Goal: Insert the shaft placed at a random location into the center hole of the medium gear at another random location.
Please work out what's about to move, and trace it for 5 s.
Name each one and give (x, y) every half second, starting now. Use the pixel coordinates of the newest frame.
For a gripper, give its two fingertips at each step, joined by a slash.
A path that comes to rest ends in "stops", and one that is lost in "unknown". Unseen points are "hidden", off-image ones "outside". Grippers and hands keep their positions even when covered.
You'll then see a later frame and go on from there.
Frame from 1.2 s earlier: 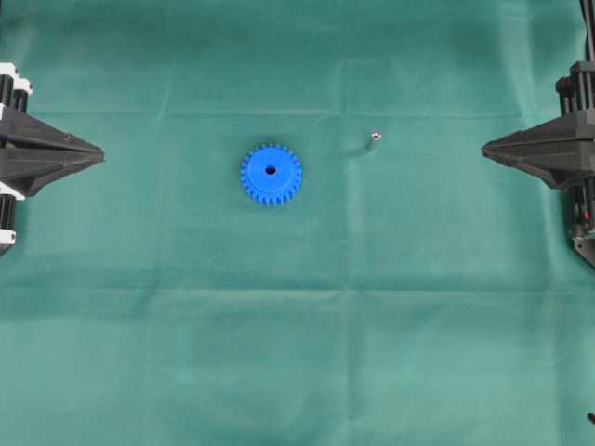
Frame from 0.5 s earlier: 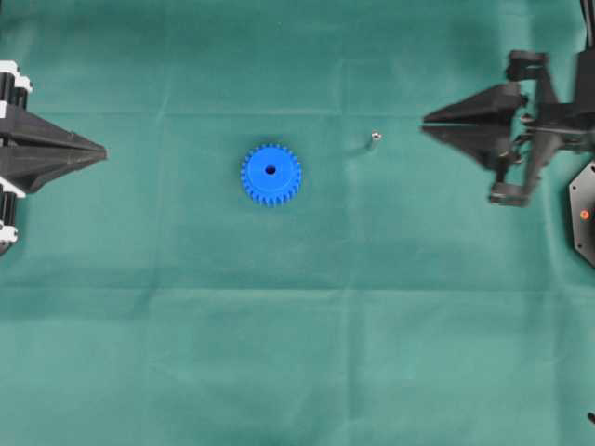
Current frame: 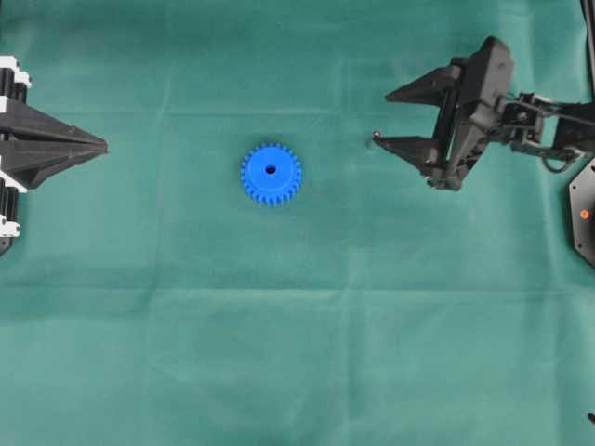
small metal shaft: (375, 140) (375, 140) (375, 139) (373, 138) (372, 128) (361, 125) (329, 134) (272, 151) (263, 154) (265, 158) (266, 159)
robot's right gripper: (370, 143)/(384, 93) (362, 150)/(376, 103) (364, 139)/(372, 114) (367, 134)/(369, 126) (366, 117)/(368, 109) (365, 112)/(367, 104) (318, 126)/(320, 117) (260, 145)/(261, 137) (253, 147)/(255, 138) (255, 151)/(256, 142) (256, 154)/(257, 145)

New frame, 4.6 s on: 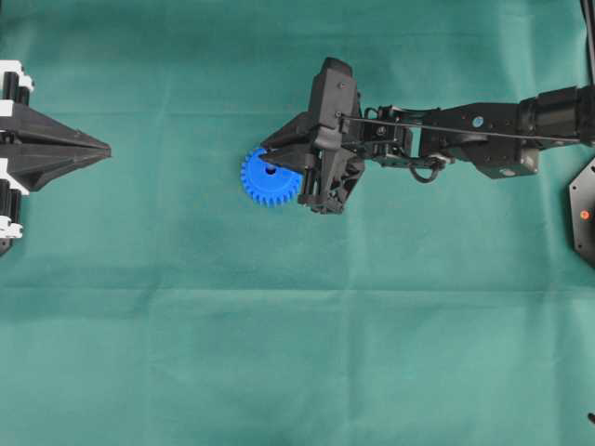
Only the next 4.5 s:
robot's right gripper: (256, 153)/(257, 145) (256, 154)/(257, 146) (254, 147)/(256, 138) (256, 150)/(257, 142) (256, 158)/(258, 150) (259, 162)/(260, 154) (258, 168)/(259, 160) (257, 168)/(259, 159) (253, 189)/(262, 141) (262, 174)/(270, 127)

